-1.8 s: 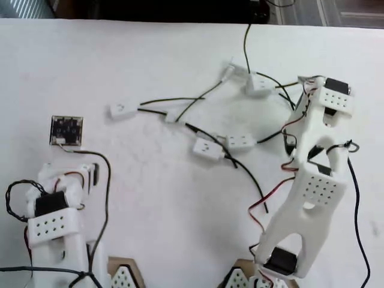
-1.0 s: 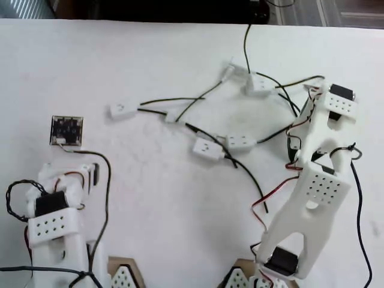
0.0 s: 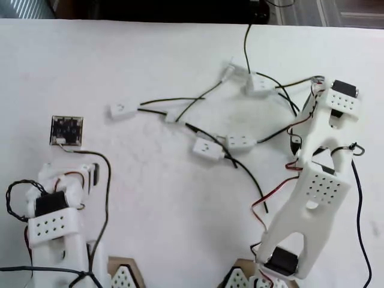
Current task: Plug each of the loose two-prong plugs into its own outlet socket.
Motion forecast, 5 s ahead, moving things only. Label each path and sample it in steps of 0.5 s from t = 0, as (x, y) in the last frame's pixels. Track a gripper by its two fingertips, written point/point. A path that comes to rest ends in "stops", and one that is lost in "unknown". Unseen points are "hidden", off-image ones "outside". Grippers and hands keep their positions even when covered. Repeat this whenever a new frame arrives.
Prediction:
white two-prong plug with black cord: hidden hidden hidden (287, 119) (230, 136) (187, 141) (185, 149) (203, 147) (235, 137) (293, 123) (316, 119)
left gripper: (71, 165)/(96, 164) (71, 165)/(96, 164) (71, 165)/(96, 164) (84, 161)/(109, 163) (82, 133)/(115, 133) (118, 120)/(149, 123) (144, 124)/(173, 136) (146, 126)/(173, 140) (131, 127)/(160, 139) (184, 134)/(199, 153) (222, 132)/(233, 154)
right gripper: (298, 130)/(316, 123) (298, 131)/(313, 125) (299, 130)/(308, 126) (284, 121)/(293, 118) (226, 140)/(235, 137) (181, 147)/(192, 143) (177, 154)/(188, 148) (195, 146)/(206, 142) (228, 127)/(239, 128) (288, 117)/(296, 120) (312, 115)/(319, 117)

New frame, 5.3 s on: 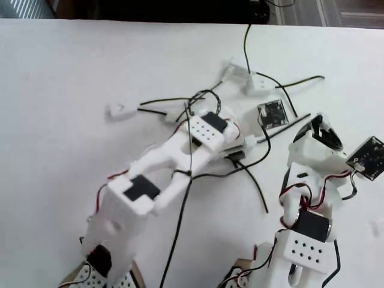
white two-prong plug with black cord: (320, 120) (320, 120) (320, 120) (315, 118) (307, 117) (287, 120) (256, 127) (195, 139) hidden hidden hidden
white outlet socket with black cord: (241, 142) (239, 142) (241, 136) hidden hidden hidden hidden (159, 157) stops
left gripper: (236, 132)/(244, 154) (241, 132)/(247, 152) (243, 128)/(248, 145) (207, 114)/(215, 130) (173, 112)/(182, 126) (159, 133)/(171, 147) (142, 140)/(161, 152) (67, 149)/(105, 150) (67, 162)/(102, 161) stops
right gripper: (317, 115)/(323, 118) (317, 115)/(323, 118) (317, 115)/(323, 118) (311, 113)/(317, 117) (304, 112)/(310, 116) (282, 114)/(291, 119) (249, 122)/(260, 125) (185, 143)/(196, 139) (161, 150)/(170, 144) (157, 152)/(166, 146) (158, 154)/(167, 148)

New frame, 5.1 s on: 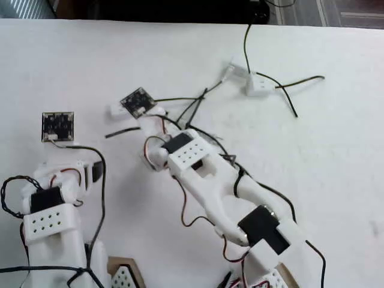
white two-prong plug with black cord: hidden hidden hidden hidden hidden (152, 151) (146, 157) (143, 159) (173, 140) (211, 117) (249, 93)
white outlet socket with black cord: (161, 158) (161, 158) (162, 158) (163, 159) (163, 160) (163, 162) (158, 167) (155, 168) hidden hidden hidden
right gripper: (158, 154)/(167, 148) (157, 155)/(166, 149) (160, 147)/(169, 141) (160, 150)/(169, 144) (157, 157)/(169, 148) (154, 159)/(171, 146) (149, 167)/(165, 154) (147, 170)/(160, 158) (175, 151)/(188, 142) (210, 128)/(224, 121) (246, 104)/(259, 100)

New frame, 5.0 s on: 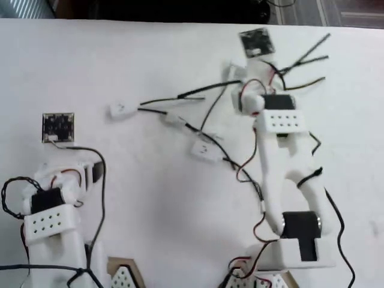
white two-prong plug with black cord: (249, 93) (256, 97) (264, 101) (265, 105) (266, 110) stops
white outlet socket with black cord: (206, 152) (206, 152) (206, 152) (206, 152) (206, 152) hidden hidden hidden (197, 157) (171, 154) (169, 161)
right gripper: (246, 104)/(259, 100) (254, 108)/(268, 105) (262, 112)/(277, 110) (234, 127)/(252, 123) (207, 142)/(226, 135) (194, 156)/(213, 146) (189, 160)/(208, 149) (189, 156)/(207, 146) (191, 154)/(206, 144) (164, 152)/(180, 148) (160, 157)/(178, 156)

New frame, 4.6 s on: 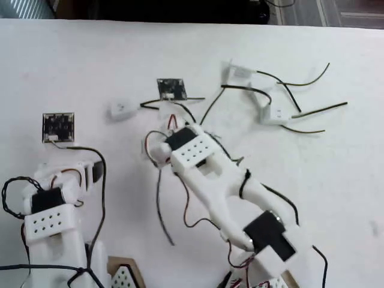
white outlet socket with black cord: (164, 154) (170, 163) (178, 166) stops
white outlet socket with black cord: (241, 71) (241, 71) (241, 71) (241, 71) (241, 71) (241, 71) (242, 70) (243, 68) (246, 64) (247, 61) (248, 61)
white two-prong plug with black cord: (231, 75) (231, 75) (231, 75) (231, 75) (231, 75) (231, 75) (231, 73) (232, 70) (234, 65) stops
white two-prong plug with black cord: hidden hidden (174, 118) (174, 118) (174, 117) (174, 117) (176, 114) (179, 112) (179, 112) (178, 110) (196, 122)
right gripper: (157, 151)/(173, 149) (161, 158)/(179, 157) (179, 144)/(198, 141) (202, 134)/(219, 127) (195, 140)/(211, 128) (189, 144)/(204, 131) (192, 133)/(207, 121) (195, 126)/(209, 115) (199, 120)/(210, 111) (200, 118)/(209, 111) (218, 123)/(228, 117)

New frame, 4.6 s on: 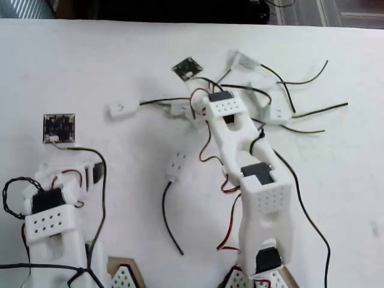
white two-prong plug with black cord: (178, 110) (200, 125) (222, 140) (235, 149) hidden hidden hidden hidden hidden (247, 130) hidden
right gripper: (200, 118)/(208, 111) (223, 124)/(233, 118) (246, 130)/(258, 125) (254, 150)/(267, 145) (240, 191)/(252, 185) (242, 188)/(254, 180) (242, 180)/(254, 173) (247, 162)/(259, 156) (248, 159)/(260, 154) (254, 154)/(266, 151) (250, 157)/(262, 154)

